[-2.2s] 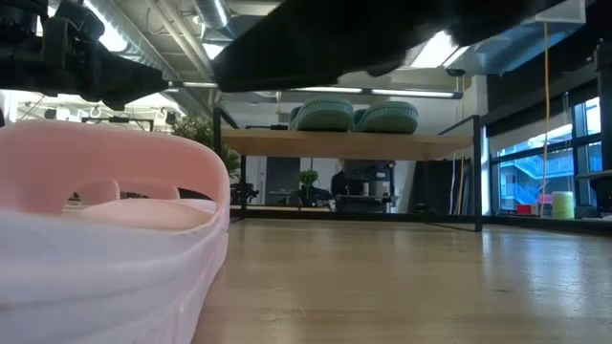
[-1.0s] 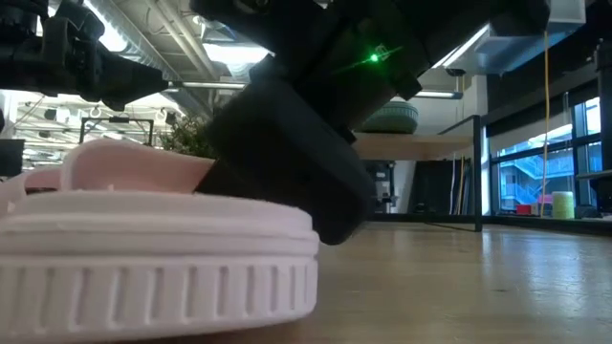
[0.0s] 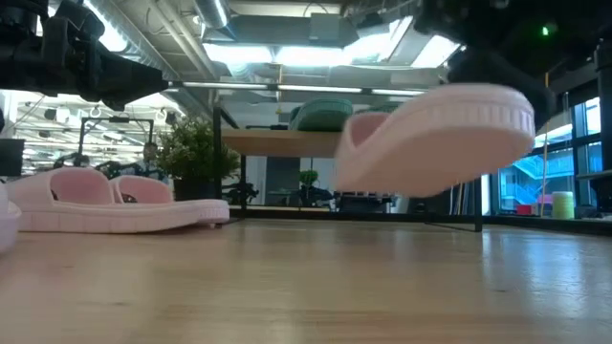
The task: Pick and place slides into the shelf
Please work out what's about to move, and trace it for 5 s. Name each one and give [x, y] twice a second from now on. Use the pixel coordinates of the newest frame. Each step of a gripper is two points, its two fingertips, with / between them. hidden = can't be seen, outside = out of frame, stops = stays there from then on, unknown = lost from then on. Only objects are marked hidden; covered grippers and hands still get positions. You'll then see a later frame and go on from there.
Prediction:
pink slide sandal: [434, 141] [455, 162] [476, 182] [493, 201] [497, 213] stops
robot's right gripper: [405, 154]/[405, 154] [436, 192]/[436, 192] [469, 202]/[469, 202] [477, 200]/[477, 200] [479, 207]/[479, 203] [475, 205]/[475, 201] [477, 207]/[477, 201] [470, 199]/[469, 188] [546, 159]/[522, 174] outside/[564, 157] outside/[602, 245]

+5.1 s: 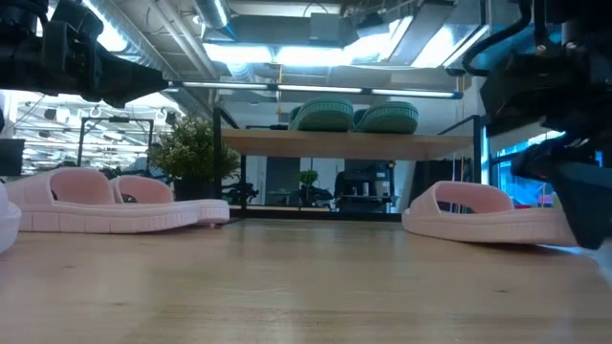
pink slide sandal: [495, 217] [472, 216] [439, 212] [430, 212] [421, 211] stops
robot's left gripper: [169, 84]/[163, 77] [169, 84]/[163, 77] [169, 84]/[163, 77] [169, 84]/[163, 77] [169, 84]/[163, 77] [169, 84]/[163, 77] [169, 84]/[163, 77] [162, 61]/[150, 51] [124, 5]/outside outside outside
robot's right gripper: outside/[594, 248] [576, 235]/[536, 239] [517, 239]/[496, 234] [476, 233]/[464, 226] [454, 229]/[447, 222] [458, 228]/[451, 220] [454, 119]/[441, 130] [469, 49]/[445, 65] [481, 55]/[458, 71] [481, 61]/[458, 76] [481, 81]/[458, 93]

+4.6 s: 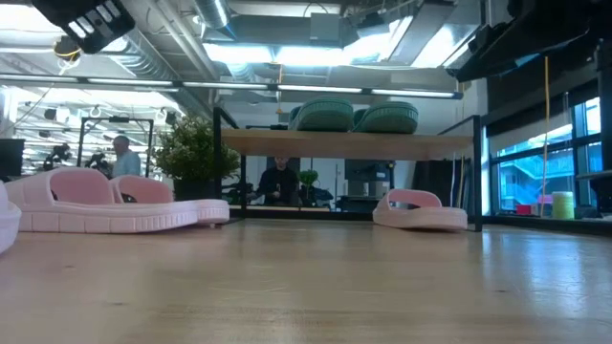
pink slide sandal: [6, 220] [6, 220] [6, 220] [6, 220] [6, 220] [10, 218] [25, 212] [24, 212] [21, 210] [19, 182] [105, 144]
robot's left gripper: outside outside [84, 14]/outside outside outside outside outside outside outside outside [153, 95]/[153, 95]
robot's right gripper: [481, 63]/[458, 78] [481, 89]/[458, 99] [487, 113]/[463, 119] [493, 121]/[468, 125] [488, 115]/[463, 119] [487, 113]/[461, 117] [487, 114]/[461, 117] [487, 114]/[461, 118] [487, 114]/[461, 117] [487, 113]/[461, 118] [471, 95]/[461, 116]

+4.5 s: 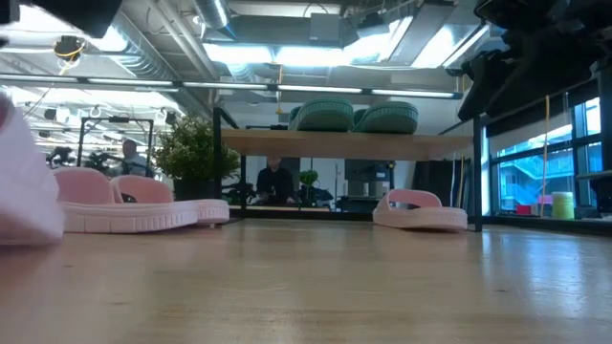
pink slide sandal: [19, 182] [105, 144] [191, 107] [277, 70] [305, 63] [324, 60] [329, 61] [336, 67] [340, 71] stops
robot's left gripper: outside [153, 95]/[153, 95] [281, 61]/[281, 61] [302, 48]/[302, 48] [317, 7]/[317, 7] [319, 32]/[319, 32] [324, 29]/[324, 29] [327, 38]/[327, 38] [330, 41]/[330, 41] [333, 36]/[333, 36] [337, 30]/[337, 30]
robot's right gripper: [487, 113]/[461, 118] [471, 95]/[461, 116] [443, 51]/[442, 86] [406, 79]/[410, 102] [392, 59]/[395, 90] [374, 63]/[383, 88] [368, 63]/[381, 97] [365, 48]/[376, 85] [360, 54]/[372, 88] [358, 57]/[368, 90] [362, 78]/[365, 89]

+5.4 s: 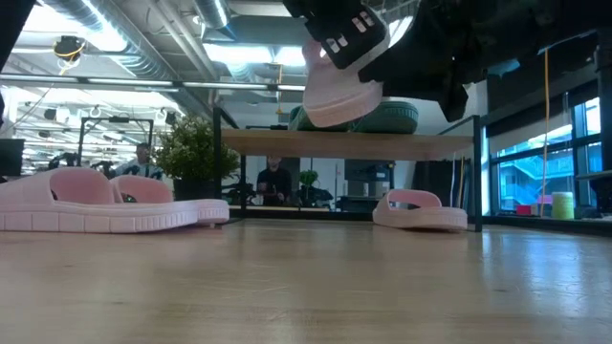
pink slide sandal: [344, 71] [346, 62] [335, 73] [361, 86] [372, 104] [383, 121] [400, 161] [409, 190] [395, 199] [385, 203] [388, 210]
green slide sandal: [321, 116] [321, 116] [321, 116] [321, 116] [327, 118] [332, 121] stops
robot's left gripper: [335, 25]/[339, 30] [339, 10]/[342, 17] [283, 33]/[286, 37] outside outside [184, 33]/[186, 31] [203, 83]/[204, 80] [199, 115]/[199, 112] [202, 98]/[197, 91] [197, 109]/[191, 102] [197, 109]/[191, 102]
robot's right gripper: [362, 78]/[364, 86] [364, 81]/[366, 89] [387, 75]/[387, 82] [413, 79]/[413, 86] [441, 96]/[443, 106] [440, 112]/[441, 122] [449, 144]/[452, 153] [457, 167]/[461, 176] [438, 189]/[443, 196] [418, 195]/[429, 210] [428, 212]/[441, 227]

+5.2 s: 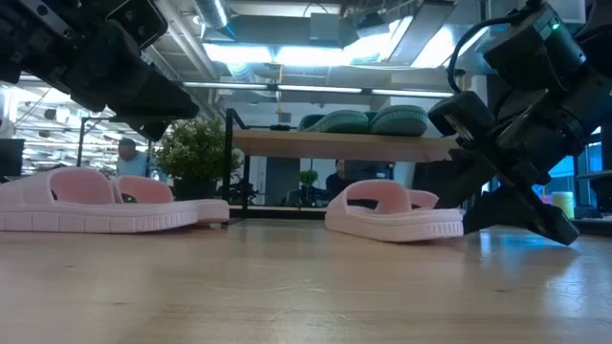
pink slide sandal: [390, 214] [392, 215] [393, 215] [392, 214] [391, 214] [391, 214] [391, 214] [391, 214] [384, 214] [378, 213] [378, 213]
robot's right gripper: [433, 219]/[446, 234] [427, 206]/[439, 221] [447, 224]/[460, 237] [447, 224]/[460, 236] [440, 216]/[459, 236] [440, 203]/[463, 231] [517, 137]/[483, 157] [502, 230]/[479, 233] [473, 222]/[454, 229] [479, 186]/[447, 208] [482, 179]/[436, 201]

